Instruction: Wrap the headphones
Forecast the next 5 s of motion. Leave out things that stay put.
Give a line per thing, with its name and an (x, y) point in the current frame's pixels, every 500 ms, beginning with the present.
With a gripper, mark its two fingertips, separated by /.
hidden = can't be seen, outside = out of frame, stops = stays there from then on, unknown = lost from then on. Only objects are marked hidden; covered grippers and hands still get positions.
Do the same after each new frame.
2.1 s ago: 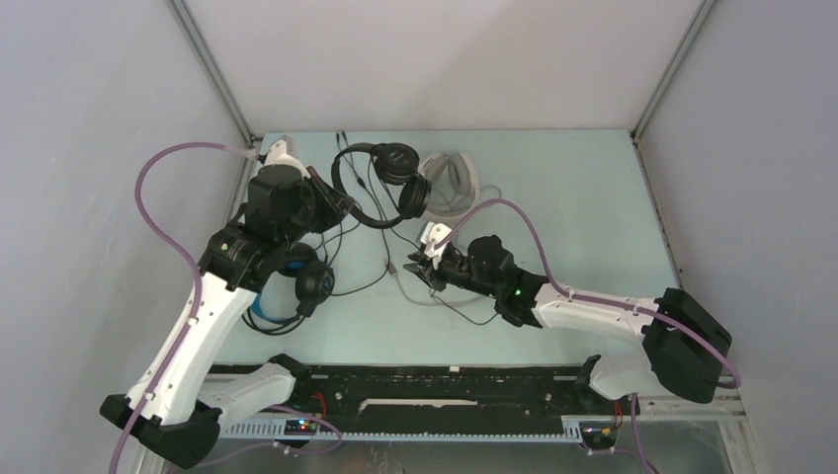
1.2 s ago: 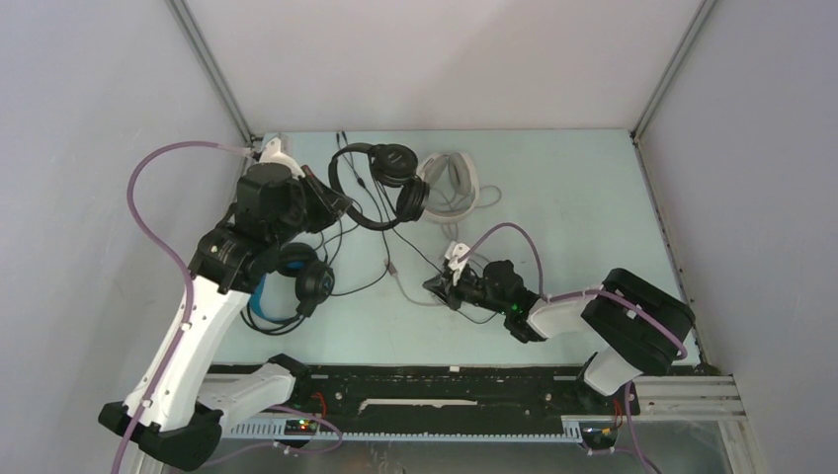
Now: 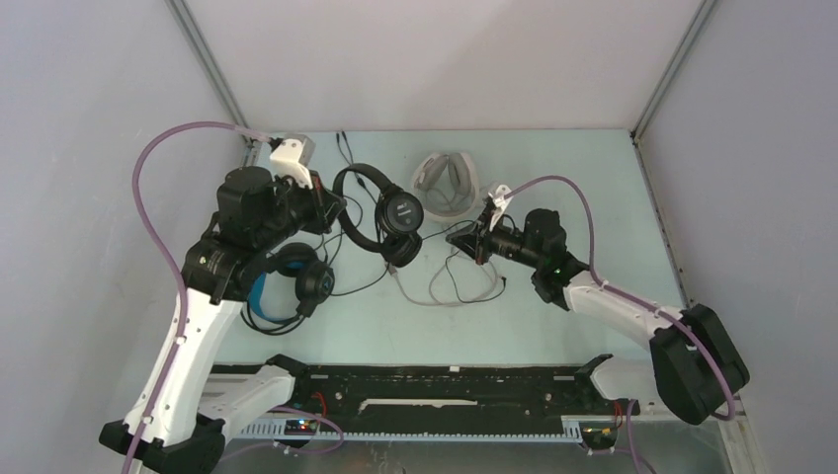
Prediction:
black headphones: (381, 216) (393, 237) (398, 247) (397, 241) (400, 241) (400, 217) (397, 201) (394, 206) (394, 207) (390, 192) (390, 191)
robot's left gripper: (345, 200)/(345, 200) (358, 211)/(358, 211) (364, 214)/(364, 214) (358, 206)/(358, 206) (361, 210)/(361, 210) (357, 203)/(357, 203) stops
robot's right gripper: (447, 237)/(447, 237) (446, 229)/(446, 229) (442, 246)/(442, 246) (430, 239)/(430, 239) (413, 234)/(413, 234) (402, 234)/(402, 234) (399, 243)/(399, 243) (391, 247)/(391, 247) (386, 245)/(386, 245) (392, 253)/(393, 251) (396, 269)/(405, 254)

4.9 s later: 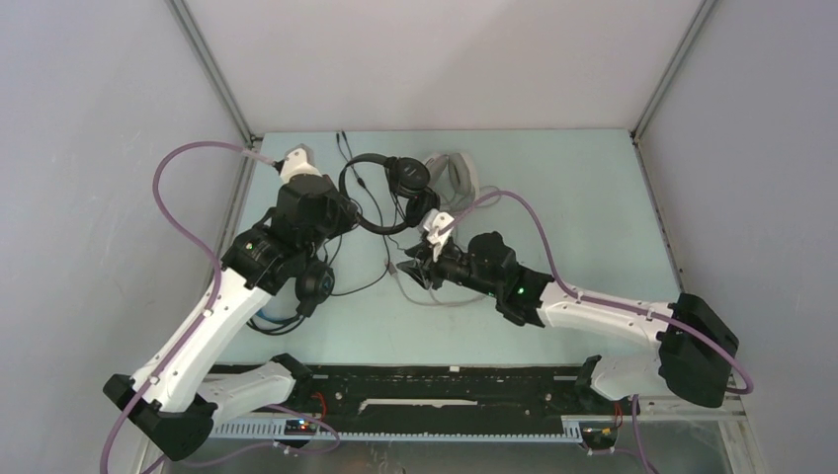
black headphones: (390, 191) (391, 190) (394, 188) (394, 180) (393, 171) (391, 170) (384, 168) (362, 161) (358, 170) (376, 197) (402, 245)
robot's left gripper: (354, 205)/(354, 205) (357, 203)/(357, 203) (361, 200)/(361, 200) (370, 190)/(370, 190) (373, 186)/(373, 186) (374, 186)/(374, 186) (363, 185)/(363, 185) (326, 171)/(326, 171) (319, 181)/(319, 181) (337, 193)/(337, 193) (365, 222)/(365, 222)
robot's right gripper: (397, 265)/(403, 253) (396, 267)/(408, 244) (389, 262)/(400, 239) (395, 255)/(395, 255) (396, 259)/(399, 252) (389, 261)/(395, 247) (390, 251)/(390, 251) (422, 256)/(422, 256) (438, 248)/(438, 248) (454, 232)/(454, 232) (456, 208)/(456, 208)

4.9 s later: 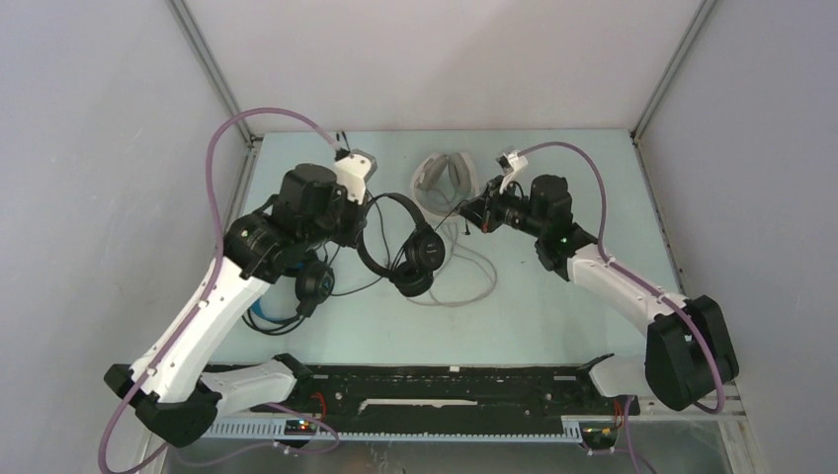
black headphones: (403, 245) (396, 250) (397, 245) (399, 237) (403, 225) (403, 220) (403, 218) (403, 215) stops
robot's right gripper: (457, 208)/(457, 208) (449, 223)/(449, 223) (421, 235)/(421, 235) (405, 239)/(406, 239) (408, 239)/(409, 239) (410, 237)/(413, 236) (414, 233)/(417, 232) (407, 233)/(407, 233) (410, 231)/(410, 231) (410, 229)/(413, 228) (421, 225)/(426, 222)

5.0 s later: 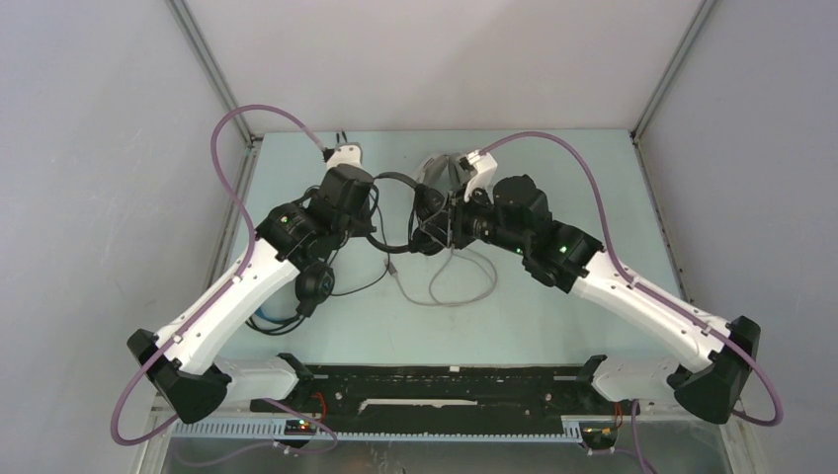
black headphones: (410, 215) (427, 218) (504, 210) (559, 232) (563, 243) (557, 250) (553, 255) stops
robot's left gripper: (364, 215)/(364, 215) (383, 217)/(383, 217) (465, 206)/(465, 206) (524, 229)/(524, 229) (530, 244)/(530, 244) (522, 253)/(522, 253) (518, 258)/(520, 258) (517, 258)/(529, 258) (463, 201)/(498, 197) (420, 222)/(446, 209) (428, 221)/(446, 207)
robot's right gripper: (422, 224)/(427, 222) (451, 226)/(476, 212) (535, 241)/(565, 224) (544, 254)/(575, 239) (549, 259)/(580, 244) (549, 259)/(580, 244) (550, 257)/(583, 243) (542, 260)/(575, 247) (509, 242)/(546, 235) (483, 232)/(520, 223) (481, 234)/(517, 222)

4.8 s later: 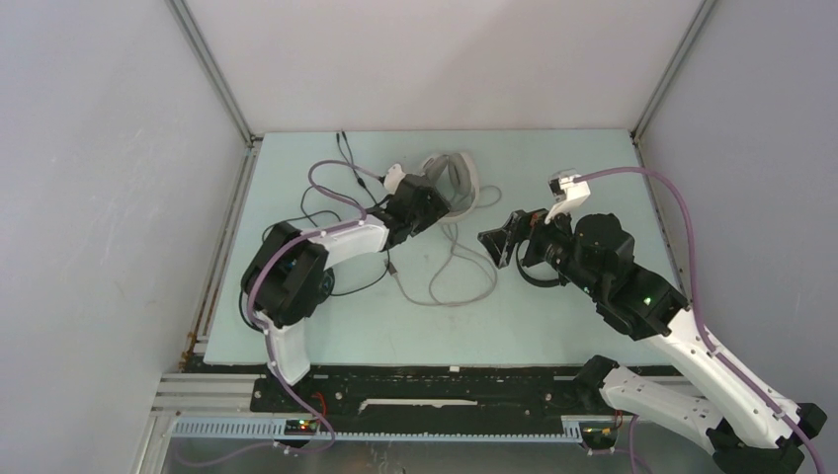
white headphones: (446, 185) (446, 185) (444, 189) (441, 195) (438, 203) (429, 215) (427, 219) (426, 220) (422, 217) (408, 202) (401, 163)
robot's left gripper: (429, 219)/(448, 205) (426, 225)/(440, 212) (429, 215)/(430, 214) (408, 199)/(408, 199) (391, 193)/(391, 193) (385, 199)/(385, 199) (392, 205)/(392, 205) (382, 194)/(402, 198) (390, 198)/(390, 198) (364, 188)/(364, 188) (350, 154)/(350, 154)
robot's right gripper: (480, 234)/(516, 223) (484, 232)/(520, 221) (478, 232)/(513, 221) (465, 228)/(500, 217) (465, 212)/(499, 191) (448, 220)/(475, 191) (453, 214)/(465, 202) (450, 210)/(463, 200) (450, 207)/(463, 198) (446, 203)/(473, 178) (459, 205)/(482, 170)

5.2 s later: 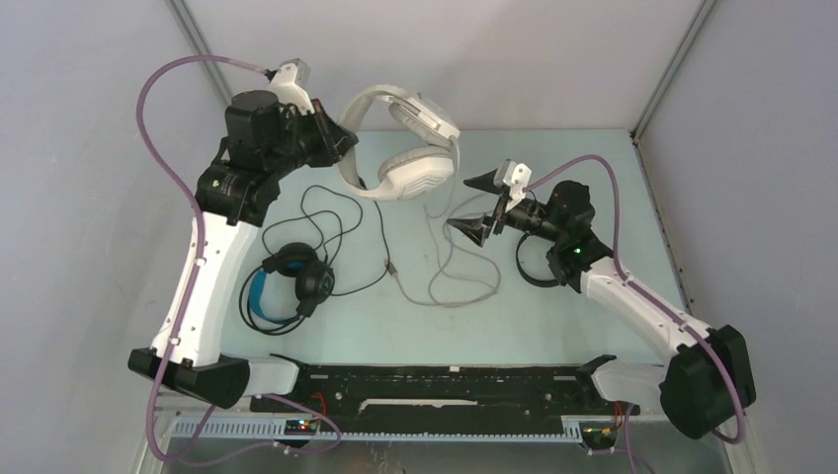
white headphones: (402, 143) (402, 139) (402, 134) (403, 128) (400, 128) (396, 144) (409, 205) (416, 255) (410, 261) (400, 251) (392, 229)
robot's left gripper: (355, 138)/(355, 138) (361, 131)/(361, 131) (356, 129)/(356, 129) (358, 127)/(358, 127) (361, 118)/(361, 118) (372, 130)/(372, 130) (403, 193)/(403, 193) (402, 240)/(402, 240) (375, 238)/(375, 238) (353, 222)/(353, 222) (345, 209)/(345, 209)
robot's right gripper: (447, 218)/(463, 182) (429, 237)/(440, 200) (449, 237)/(465, 204) (421, 262)/(433, 229) (416, 259)/(421, 247) (423, 241)/(423, 241) (422, 210)/(422, 210) (443, 190)/(443, 190) (450, 193)/(450, 193) (424, 224)/(424, 224) (398, 235)/(398, 234)

